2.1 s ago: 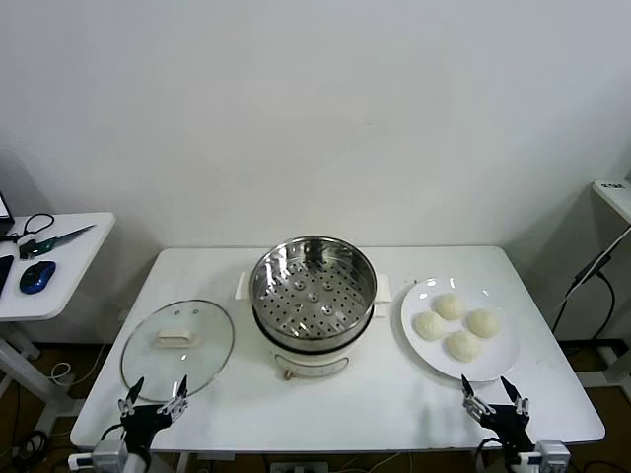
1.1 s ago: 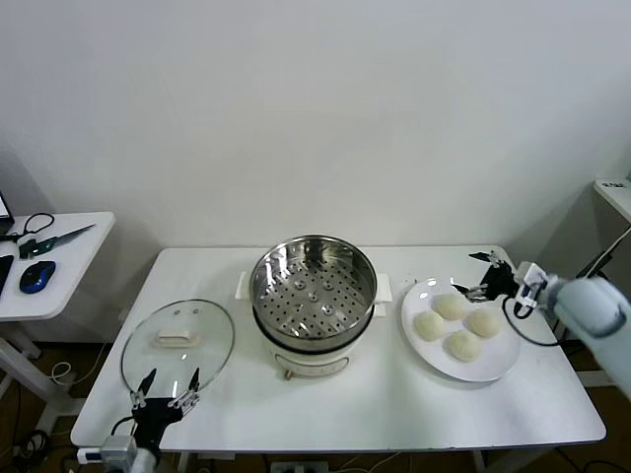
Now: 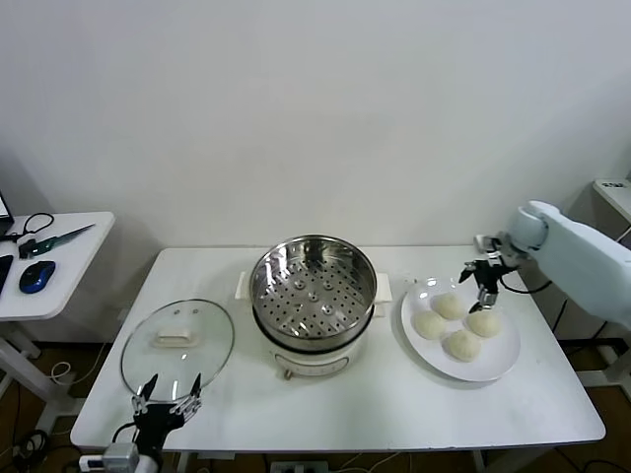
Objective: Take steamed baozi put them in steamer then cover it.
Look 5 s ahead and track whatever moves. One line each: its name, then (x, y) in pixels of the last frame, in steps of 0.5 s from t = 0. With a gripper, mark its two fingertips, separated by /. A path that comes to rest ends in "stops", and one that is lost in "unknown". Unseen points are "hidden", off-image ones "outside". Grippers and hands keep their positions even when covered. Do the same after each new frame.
white baozi: (450, 306) (450, 306) (448, 306) (446, 297) (394, 273) (329, 247) (315, 250) (314, 261) (314, 270) stops
robot's right gripper: (461, 288)/(470, 318) (448, 291)/(455, 320) (446, 296)/(452, 322) (444, 279)/(452, 303) (371, 206)/(394, 228) (302, 244)/(333, 252) (301, 265)/(331, 270) (299, 269)/(330, 274) (302, 253)/(337, 263) (392, 221)/(417, 251) (446, 275)/(457, 308)

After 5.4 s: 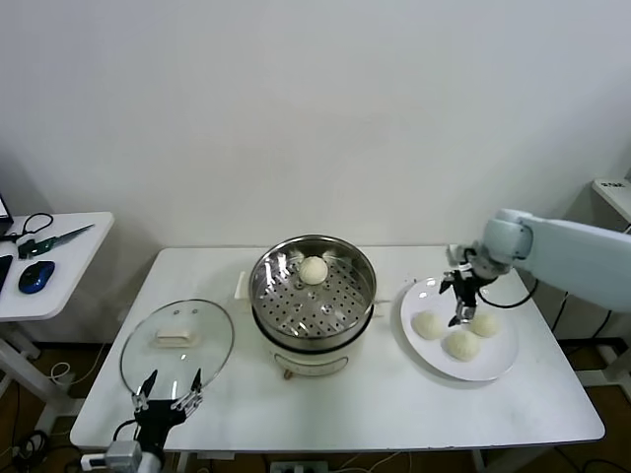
white baozi: (429, 324) (429, 324) (427, 314) (404, 265) (324, 235) (293, 274) (284, 292) stops
robot's right gripper: (443, 299)/(449, 332) (432, 310)/(436, 340) (429, 308)/(432, 332) (396, 225)/(400, 251) (306, 235)/(310, 263) (292, 268)/(295, 294) (283, 278)/(287, 309) (315, 253)/(323, 288) (434, 269)/(444, 304) (470, 314)/(478, 350) (467, 326)/(473, 360)

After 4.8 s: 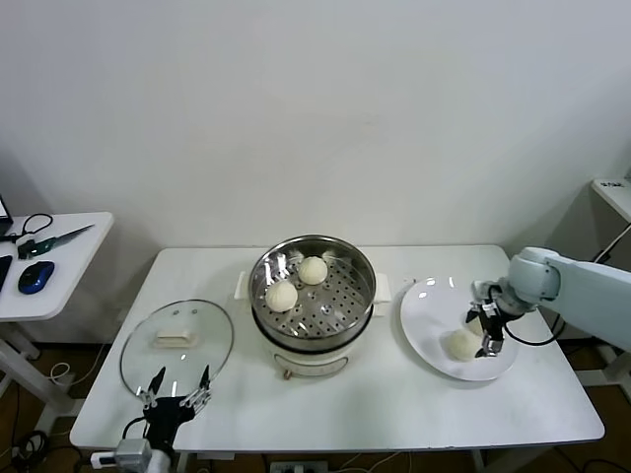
white baozi: (462, 345) (446, 318) (423, 278) (394, 242) (335, 287) (316, 317) (313, 323) stops
white baozi: (483, 322) (483, 322) (483, 322) (483, 322) (483, 322) (483, 322) (483, 322) (483, 322) (483, 322) (483, 322) (480, 309)
robot's right gripper: (470, 325)/(477, 360) (464, 331)/(469, 360) (450, 296)/(458, 323) (369, 233)/(395, 255) (312, 291)/(345, 298) (300, 323)/(332, 325) (293, 314)/(333, 318) (390, 243)/(425, 267) (481, 277)/(499, 310) (492, 300)/(504, 332) (484, 307)/(492, 338)

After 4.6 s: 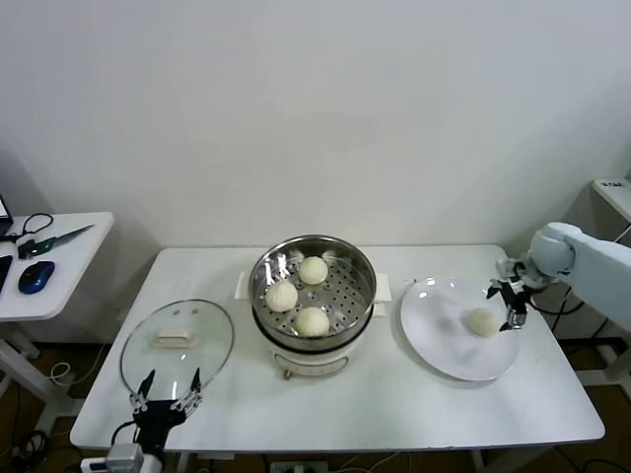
white baozi: (483, 322) (479, 307) (476, 291) (447, 285) (400, 285) (354, 286) (343, 290) stops
robot's left gripper: (154, 369)/(198, 367) (154, 371)/(197, 369) (153, 369)/(197, 366) (156, 364)/(200, 363) (154, 362)/(198, 360) (152, 363)/(196, 360) (150, 363)/(194, 361) (150, 364)/(194, 362) (152, 351)/(197, 350) (145, 335)/(191, 337) (128, 329)/(177, 335)
robot's right gripper: (492, 302)/(502, 334) (483, 309)/(491, 338) (482, 296)/(488, 322) (427, 232)/(436, 260) (352, 246)/(361, 275) (345, 271)/(353, 299) (342, 279)/(349, 306) (337, 261)/(345, 295) (354, 188)/(342, 222) (454, 173)/(422, 195) (496, 274)/(460, 283)

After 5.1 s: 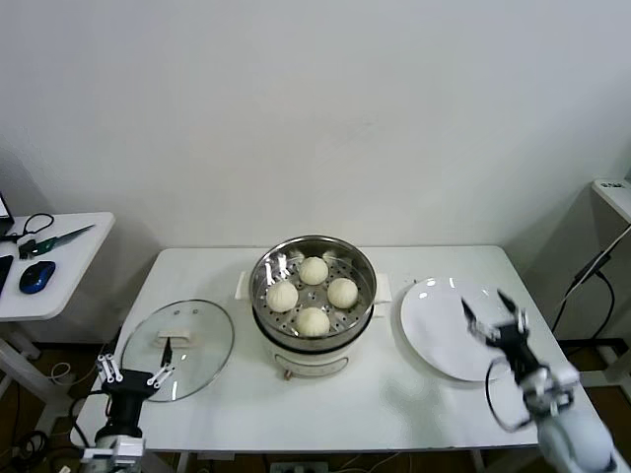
glass lid with white handle: (177, 350) (177, 350) (177, 350) (177, 350) (175, 349) (170, 332) (165, 290) (227, 279) (304, 278) (321, 284) (315, 286)
robot's left gripper: (122, 327)/(170, 336) (141, 327)/(165, 345) (156, 329)/(168, 348) (158, 314)/(167, 333) (165, 318)/(169, 327) (160, 317)/(161, 318) (138, 263)/(140, 265) (204, 240)/(205, 243) (289, 243)/(290, 246) (311, 249)/(312, 251) (306, 254)/(307, 256)
robot's right gripper: (498, 301)/(462, 308) (495, 367)/(457, 369) (494, 382)/(454, 383) (493, 388)/(453, 387) (491, 385)/(450, 385) (490, 379)/(449, 379) (492, 373)/(450, 373) (483, 365)/(443, 367) (488, 365)/(448, 366) (495, 365)/(455, 365) (496, 367)/(455, 367)

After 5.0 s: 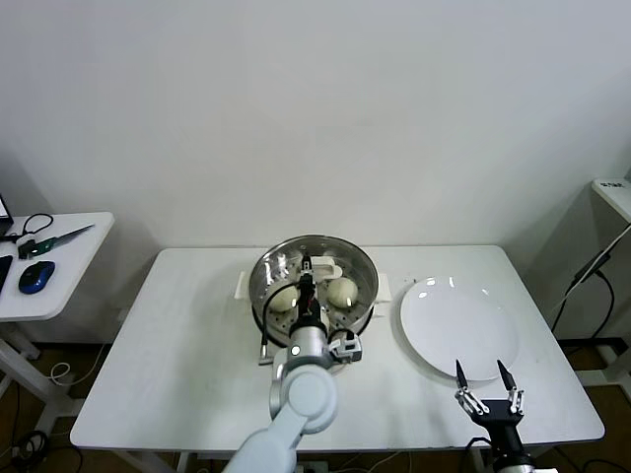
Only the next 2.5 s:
robot's left gripper: (306, 254)/(307, 256) (304, 253)/(305, 256) (304, 251)/(307, 264) (283, 252)/(300, 280) (181, 274)/(224, 289) (149, 327)/(193, 327)
robot's right gripper: (496, 367)/(455, 367) (494, 368)/(453, 368) (488, 369)/(448, 369) (486, 363)/(444, 363) (485, 359)/(444, 360) (479, 365)/(440, 366)

